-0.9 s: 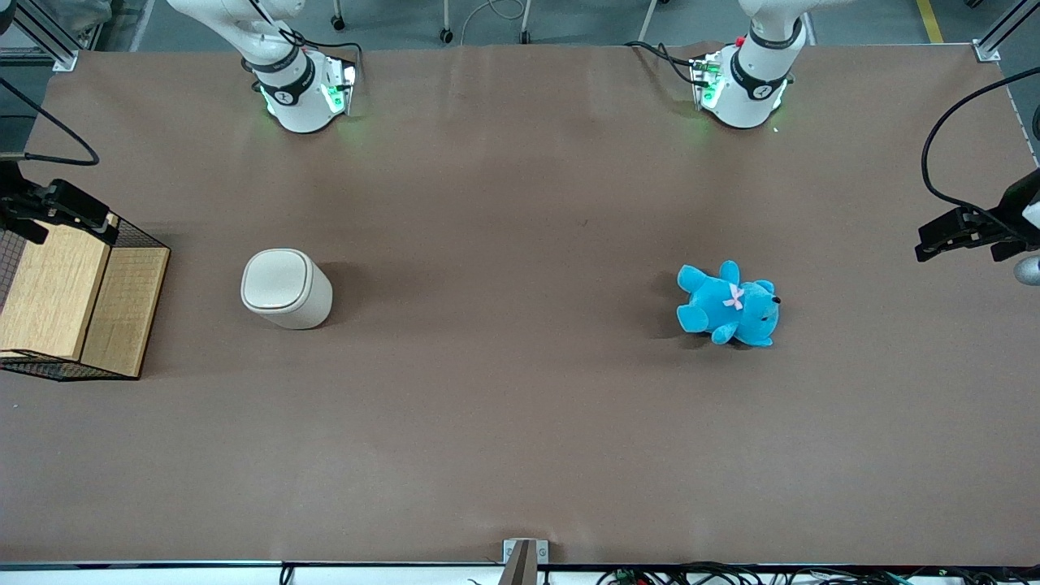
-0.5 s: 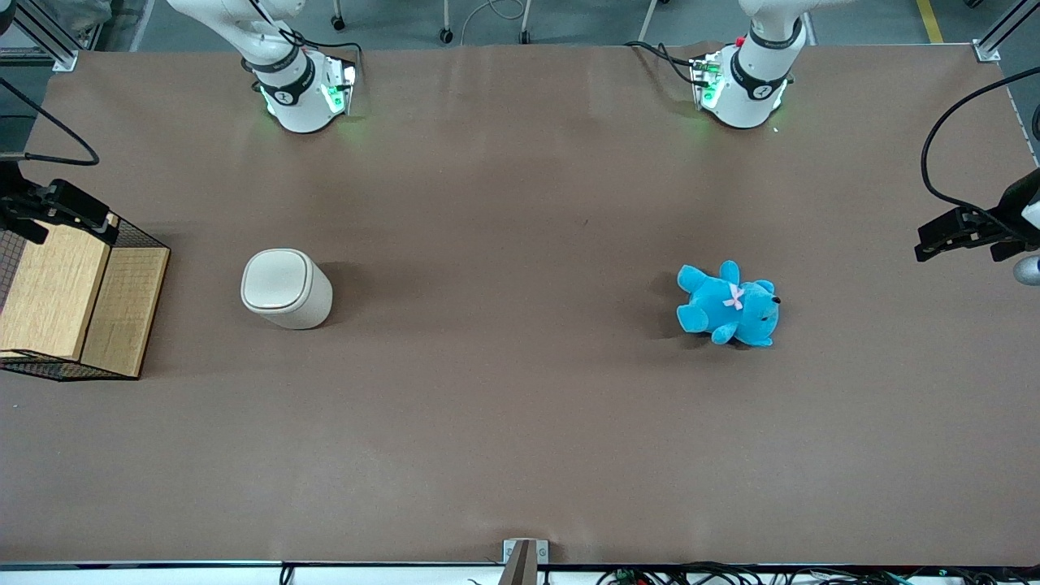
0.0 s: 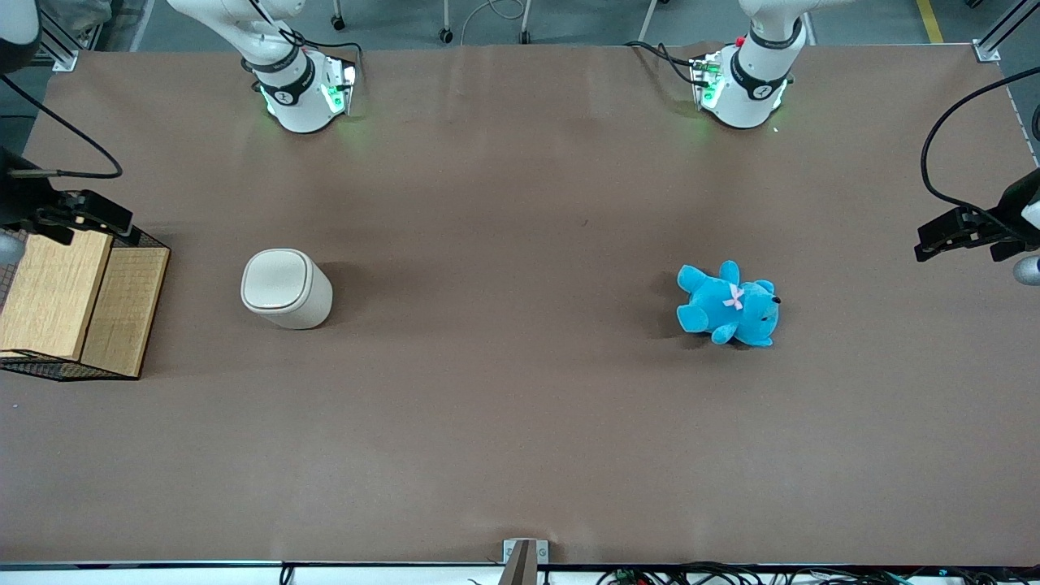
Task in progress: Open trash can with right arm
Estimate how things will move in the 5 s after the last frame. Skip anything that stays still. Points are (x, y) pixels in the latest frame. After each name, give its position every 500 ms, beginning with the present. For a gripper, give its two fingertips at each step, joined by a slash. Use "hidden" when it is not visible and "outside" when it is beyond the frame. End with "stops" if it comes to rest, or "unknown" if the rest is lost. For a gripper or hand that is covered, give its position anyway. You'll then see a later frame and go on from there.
gripper: (76, 240)/(137, 240) (146, 243)/(176, 243) (221, 248)/(221, 248) (260, 261)/(261, 261) (282, 273)/(283, 273) (289, 278)/(289, 278) (292, 278)/(292, 278) (288, 273)/(289, 273) (236, 263)/(263, 258) (133, 260)/(189, 255) (50, 240)/(117, 236)

